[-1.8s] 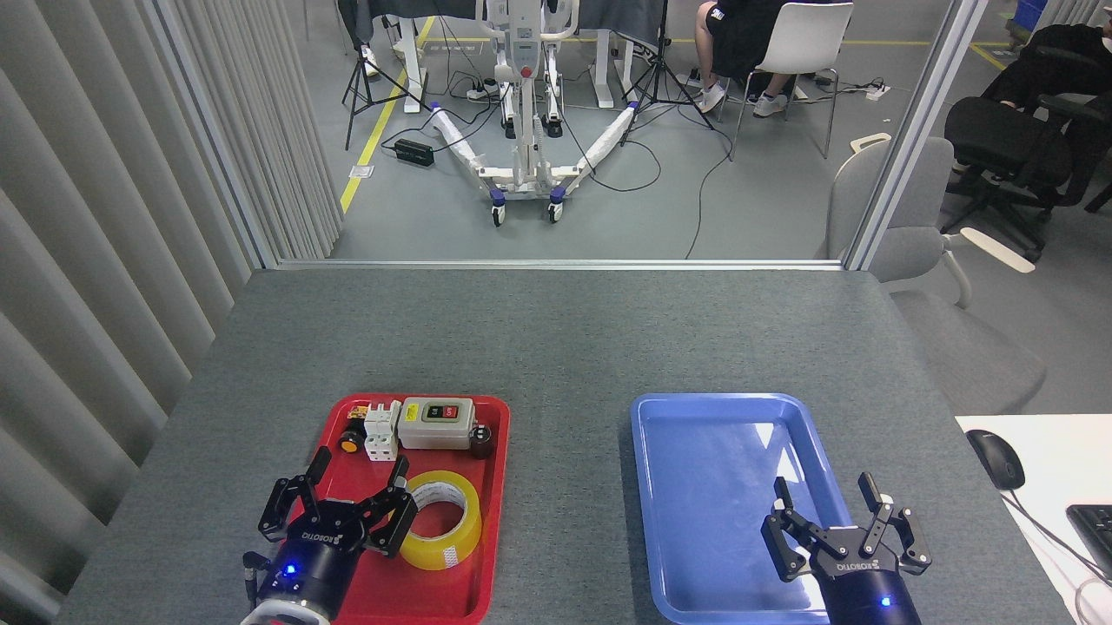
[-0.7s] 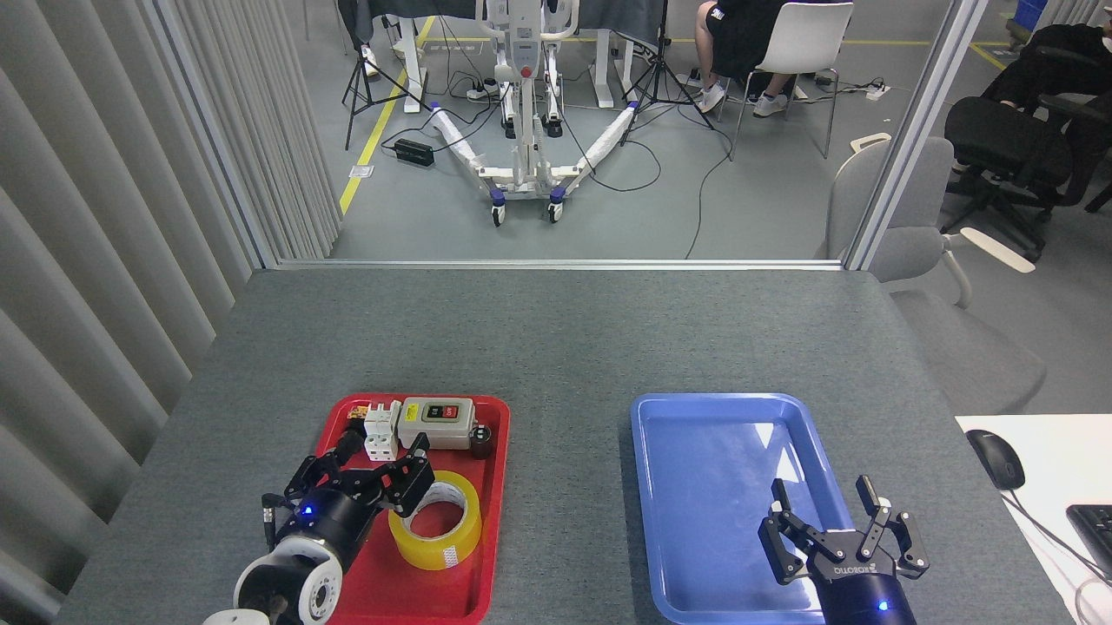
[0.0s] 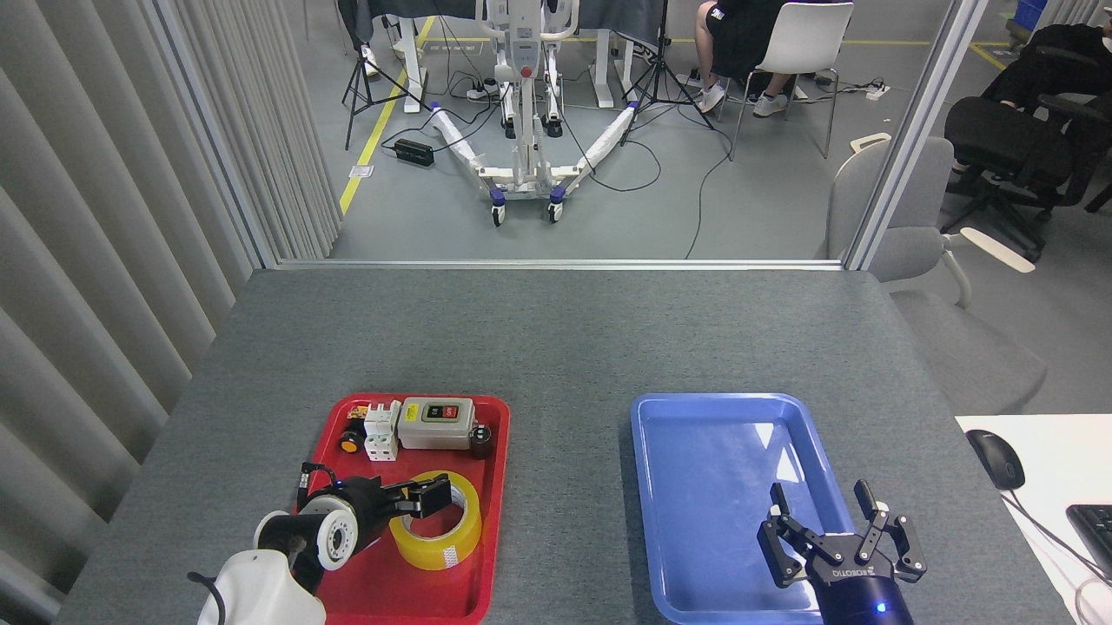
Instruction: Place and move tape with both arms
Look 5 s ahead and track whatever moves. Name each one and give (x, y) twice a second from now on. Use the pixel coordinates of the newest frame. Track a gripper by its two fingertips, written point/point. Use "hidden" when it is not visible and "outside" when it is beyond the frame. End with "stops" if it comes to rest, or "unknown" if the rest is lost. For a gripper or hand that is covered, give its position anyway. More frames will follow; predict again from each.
yellow tape roll: (436, 519) (436, 519) (436, 519) (436, 519) (435, 520) (426, 521) (411, 515) (426, 468) (479, 460) (524, 518) (540, 569)
robot's left gripper: (381, 481)/(442, 477) (361, 484)/(423, 485) (361, 513)/(423, 516) (372, 515)/(436, 513) (353, 514)/(418, 515) (345, 512)/(402, 514) (359, 509)/(379, 511) (394, 476)/(394, 476) (482, 466)/(482, 466) (538, 551)/(538, 551) (559, 586)/(559, 586)
robot's right gripper: (856, 481)/(778, 485) (856, 483)/(778, 487) (852, 483)/(774, 486) (839, 480)/(761, 483) (835, 481)/(757, 484) (836, 481)/(758, 485) (837, 481)/(759, 484) (836, 475)/(757, 478) (832, 472)/(753, 478) (795, 474)/(738, 504) (697, 526)/(665, 576)

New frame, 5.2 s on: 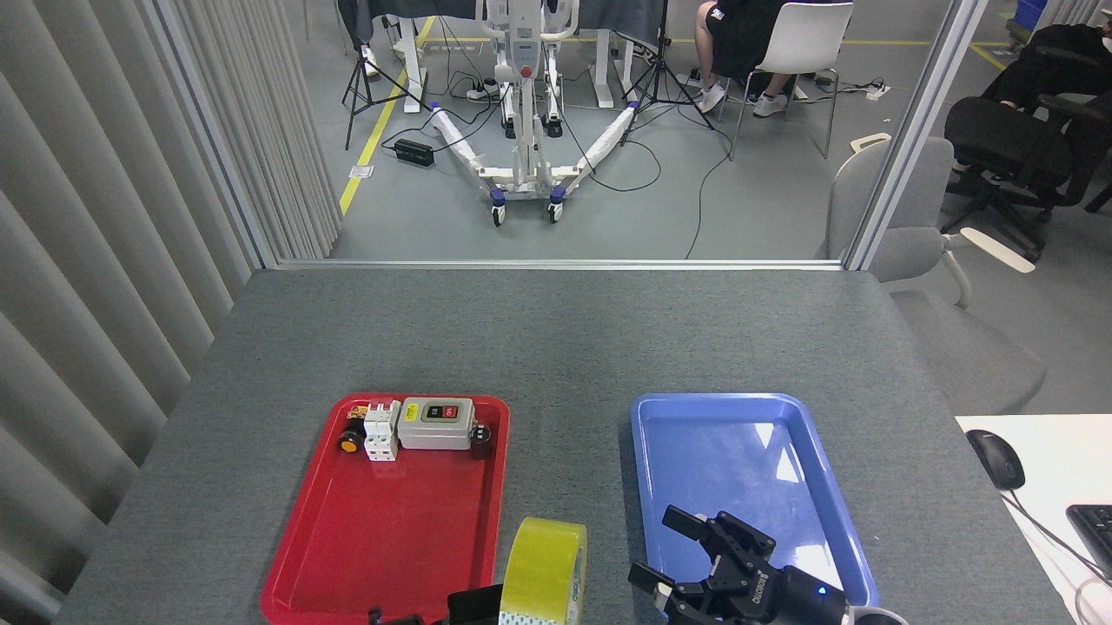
yellow tape roll: (542, 585) (547, 606) (543, 603) (532, 601) (527, 595) (525, 591) (523, 583) (521, 588) (525, 582) (599, 538) (692, 499)
robot's left gripper: (572, 617)/(572, 617) outside outside outside outside (554, 623)/(554, 623) outside/(547, 606) outside/(526, 598) (516, 602)/(507, 568) (371, 481)/(411, 460) (399, 468)/(459, 475)
robot's right gripper: (665, 513)/(634, 566) (659, 543)/(629, 604) (625, 557)/outside (571, 528)/(545, 586) (550, 537)/(534, 571) (548, 542)/(537, 563) (549, 541)/(538, 562) (549, 543)/(538, 566) (549, 542)/(538, 565) (625, 500)/(613, 516) (733, 481)/(718, 486)

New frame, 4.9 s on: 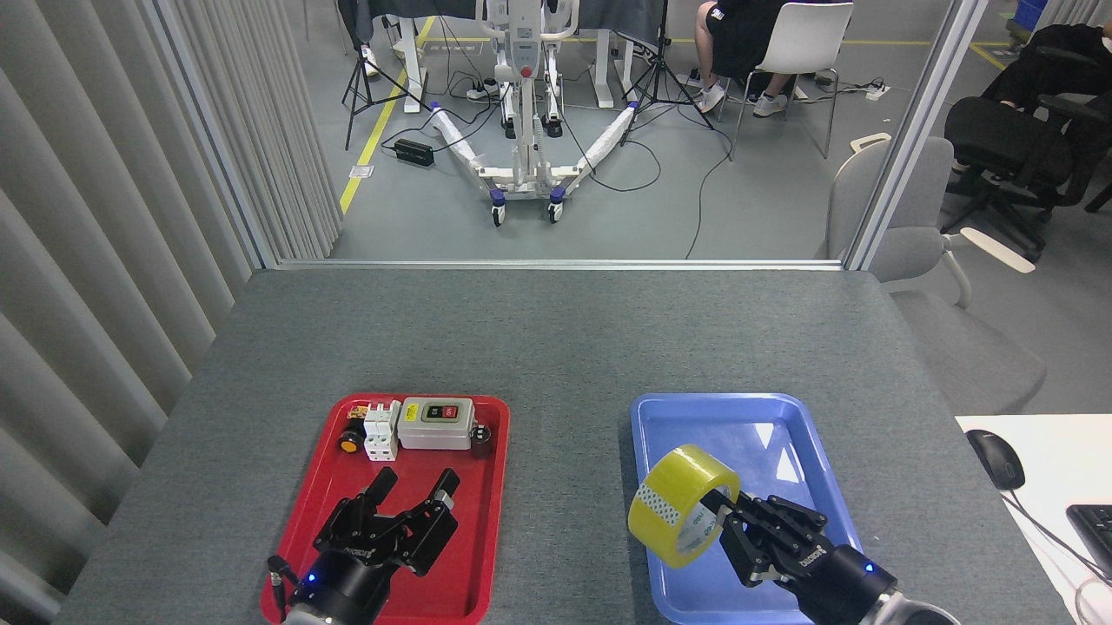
yellow tape roll: (683, 505) (736, 471) (743, 497) (738, 477) stops
robot's left gripper: (395, 469)/(451, 471) (383, 458)/(457, 473) (354, 462)/(431, 473) (339, 459)/(414, 471) (348, 457)/(421, 471) (339, 462)/(411, 470) (321, 463)/(395, 467) (314, 466)/(389, 469) (313, 461)/(388, 464) (309, 452)/(382, 453) (313, 455)/(384, 454)
robot's right gripper: (722, 485)/(708, 491) (780, 472)/(763, 471) (786, 502)/(769, 499) (782, 482)/(764, 479) (787, 482)/(759, 476) (792, 470)/(747, 463) (833, 378)/(770, 382) (850, 424)/(776, 436) (848, 487)/(771, 495) (863, 507)/(788, 508) (868, 491)/(793, 491)

